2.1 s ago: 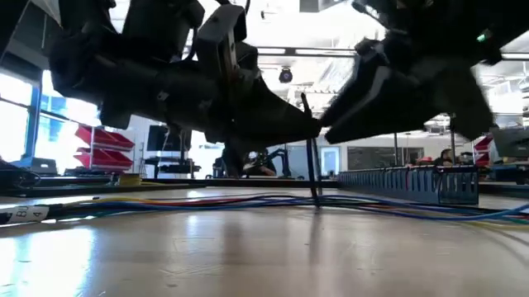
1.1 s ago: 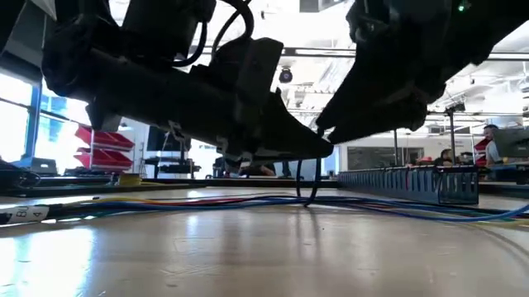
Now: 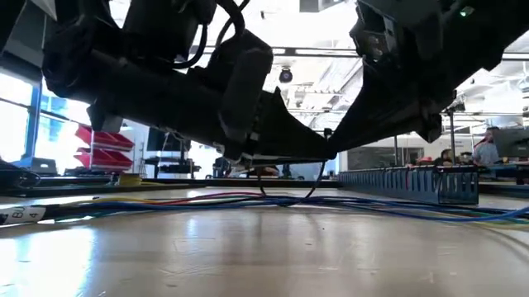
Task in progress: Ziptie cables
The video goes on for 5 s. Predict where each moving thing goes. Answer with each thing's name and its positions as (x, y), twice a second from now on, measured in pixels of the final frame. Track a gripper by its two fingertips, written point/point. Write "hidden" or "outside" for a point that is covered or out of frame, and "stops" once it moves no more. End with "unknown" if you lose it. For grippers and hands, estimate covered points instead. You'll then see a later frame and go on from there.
left gripper: (335, 153)/(333, 158) (321, 104)/(316, 114) (333, 114)/(330, 123) (336, 133)/(334, 138) (336, 135)/(334, 140) (341, 126)/(337, 133) (339, 131)/(336, 137) (333, 143)/(330, 150) (335, 138)/(333, 145) (336, 134)/(333, 142) (335, 132)/(332, 139)
right gripper: (328, 143)/(332, 150) (343, 137)/(350, 144) (337, 139)/(345, 145) (334, 140)/(341, 147) (336, 141)/(343, 148) (337, 140)/(345, 148) (343, 142)/(352, 148) (370, 145)/(379, 151) (350, 139)/(360, 148) (346, 134)/(355, 144) (365, 132)/(371, 138)

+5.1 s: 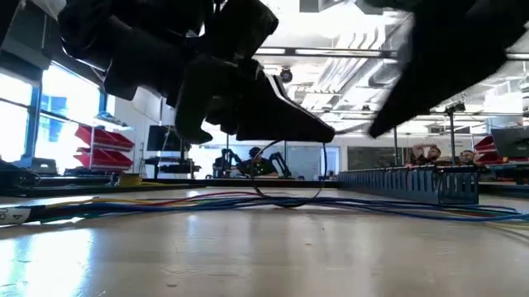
multicolored cable bundle: (264, 202) (264, 202) (264, 203) (264, 204) (264, 191) (264, 176) (264, 192) (264, 215) (264, 216) (264, 216) (264, 209)
black zip tie: (298, 166) (293, 165) (293, 164) (293, 165) (336, 156) (388, 145) (408, 178) (410, 191) (415, 184) (417, 179) (359, 202)
left gripper: (335, 131)/(332, 139) (331, 125)/(329, 133) (332, 123)/(329, 130) (331, 125)/(329, 131) (329, 129)/(325, 137) (325, 134)/(321, 143) (318, 143)/(314, 151) (315, 146)/(310, 154) (256, 126)/(250, 134) (156, 95)/(150, 103) (106, 125)/(95, 131)
right gripper: (369, 131)/(374, 137) (403, 116)/(410, 123) (341, 118)/(347, 126) (331, 126)/(339, 134) outside outside outside outside outside (266, 167)/(283, 176) (234, 179)/(243, 187)

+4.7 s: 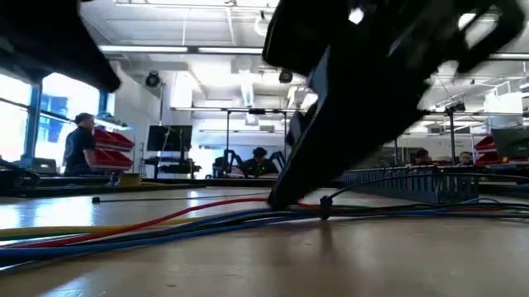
multicolored cable bundle: (264, 216) (263, 204) stops
black zip tie: (417, 178) (321, 218) (322, 218) stops
black zip tie: (190, 197) (190, 197) (190, 197) (179, 168) (192, 182) (203, 200) (203, 200) (168, 182) (146, 153) (149, 125) (151, 114)
left gripper: (121, 83)/(114, 91) (96, 153)/(83, 158) (111, 193)/(98, 199) (107, 162)/(98, 166) (91, 110)/(57, 114) (75, 150)/(37, 152) (88, 199)/(67, 201) (58, 163)/(43, 165) (32, 107)/(19, 110) (36, 59)/(26, 63) (27, 42)/(19, 47)
right gripper: (268, 200)/(279, 208) (211, 164)/(218, 173) (219, 45)/(225, 67) (262, 13)/(269, 24) (247, 0)/(253, 7) (226, 14)/(232, 24) (231, 21)/(236, 33) (246, 26)/(252, 37) outside outside outside

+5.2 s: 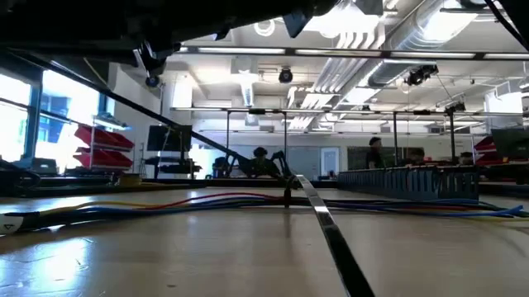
black zip tie: (326, 218) (326, 218) (326, 218) (326, 218) (327, 218) (328, 218) (329, 218) (332, 218) (338, 219) stops
black zip tie: (152, 115) (165, 112) (179, 108) (193, 105) (215, 103) (252, 104) (288, 105) (286, 105) (259, 103) (246, 102) (243, 102)
left gripper: (21, 43)/(12, 48) (23, 48)/(15, 53) outside outside outside outside outside outside outside outside (271, 0)/(266, 0)

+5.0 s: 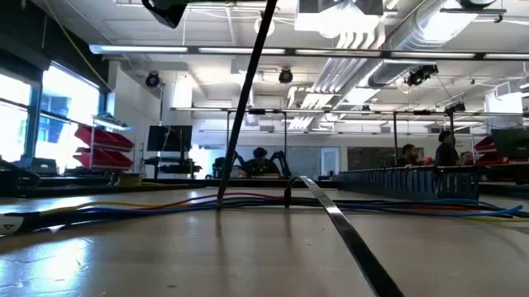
multicolored cable bundle: (263, 204) (263, 204) (263, 204) (263, 204) (263, 204) (263, 204) (263, 204) (264, 186) (258, 179) (258, 188) (262, 202)
black zip tie: (340, 219) (340, 219) (340, 219) (340, 219) (340, 219) (340, 219) (340, 219) (326, 180) (364, 137) (377, 170) (384, 217)
black zip tie: (243, 102) (247, 104) (247, 104) (248, 104) (254, 104) (272, 102) (278, 102) (257, 107) (248, 105) (229, 120) (206, 147)
left gripper: (271, 0)/(266, 0) (277, 1)/(271, 6) (277, 2)/(271, 7) (277, 2)/(270, 7) (247, 31)/(239, 37) (133, 157)/(123, 163) (128, 214)/(118, 222) (158, 158)/(150, 163) (152, 139)/(144, 144) (153, 120)/(144, 125) (159, 87)/(149, 92)

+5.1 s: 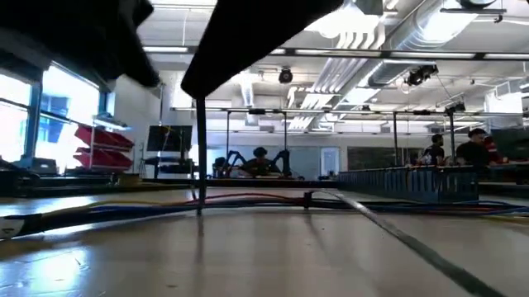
black zip tie: (386, 227) (386, 227) (386, 227) (386, 227) (374, 228) (362, 230) (355, 231) (357, 231) (358, 231) (362, 231) (363, 231)
black zip tie: (201, 153) (194, 151) (188, 150) (181, 148) (188, 153) (196, 157) (200, 160) (201, 161) (201, 162) (223, 153) (233, 148)
left gripper: (160, 80)/(150, 86) (171, 97)/(162, 106) (181, 114)/(173, 125) (192, 130)/(184, 145) (198, 135)/(191, 148) (205, 140)/(198, 150) (209, 144)/(202, 152) (208, 145)/(202, 153) (207, 145)/(201, 153) (224, 128)/(219, 137) (235, 120)/(230, 129)
right gripper: (183, 86)/(197, 98) (195, 67)/(204, 85) (207, 49)/(210, 71) (219, 31)/(217, 58) (216, 89)/(219, 109) (212, 147)/(221, 161) (209, 182)/(220, 193) (206, 183)/(214, 194) (203, 185)/(207, 195) (211, 158)/(216, 165) (213, 150)/(218, 158)

